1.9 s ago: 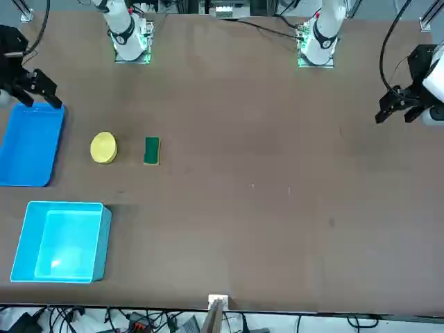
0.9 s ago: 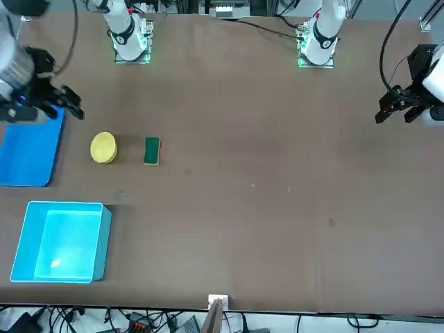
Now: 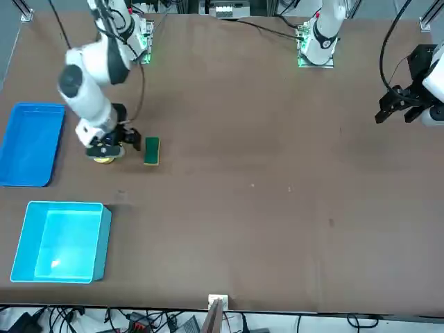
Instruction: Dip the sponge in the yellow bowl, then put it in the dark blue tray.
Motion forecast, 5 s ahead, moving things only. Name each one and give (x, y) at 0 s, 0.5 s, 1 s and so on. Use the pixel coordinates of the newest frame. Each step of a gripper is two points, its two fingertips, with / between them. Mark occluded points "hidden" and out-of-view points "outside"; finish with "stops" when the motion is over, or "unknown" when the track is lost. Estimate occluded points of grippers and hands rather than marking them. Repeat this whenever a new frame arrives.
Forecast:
green and yellow sponge: (152, 151) (152, 151) (152, 151) (152, 151) (152, 151) (152, 151) (152, 151) (151, 150) (141, 145) (115, 135) (88, 128)
left gripper: (138, 150)/(119, 150) (157, 148)/(139, 148) (162, 148)/(143, 148) (162, 148)/(144, 148) (162, 148)/(144, 148) (162, 149)/(144, 149) (162, 149)/(145, 149) (158, 148)/(145, 148) (148, 143)/(136, 143) (123, 134)/(109, 134) (97, 127)/(82, 127)

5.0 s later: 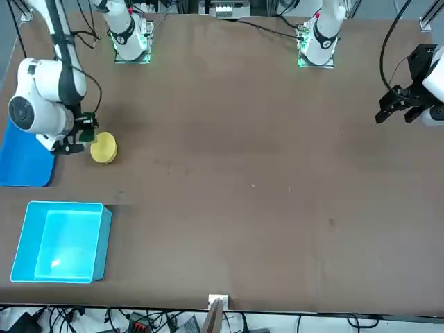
green and yellow sponge: (88, 128) (96, 135) (99, 139) (101, 142) (102, 143) (100, 144) (102, 144) stops
left gripper: (97, 127)/(82, 127) (105, 133)/(90, 133) (108, 138)/(94, 139) (110, 141)/(96, 142) (111, 142)/(97, 142) (110, 143)/(96, 144) (111, 143)/(97, 144) stops

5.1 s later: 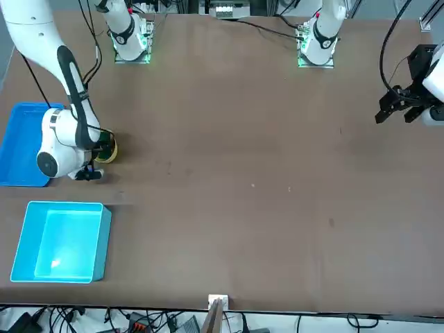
green and yellow sponge: (105, 145) (105, 145) (104, 145) (100, 143) (93, 141) (80, 137) (54, 132) (30, 129) (23, 134) (26, 140) (28, 141)
left gripper: (114, 145)/(100, 146) (114, 145)/(100, 146) (113, 144)/(99, 145) (110, 142)/(96, 143) (103, 139)/(89, 141) (91, 136)/(76, 137) (65, 131)/(49, 132) (41, 127)/(24, 128) (33, 131)/(16, 132) (37, 138)/(19, 138) (38, 139)/(18, 139)

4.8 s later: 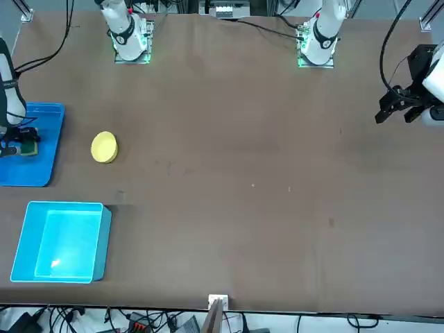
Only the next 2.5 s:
left gripper: (40, 140)/(21, 140) (36, 138)/(15, 137) (20, 135)/(6, 134) (6, 133)/(0, 132) outside (42, 130)/(12, 132)

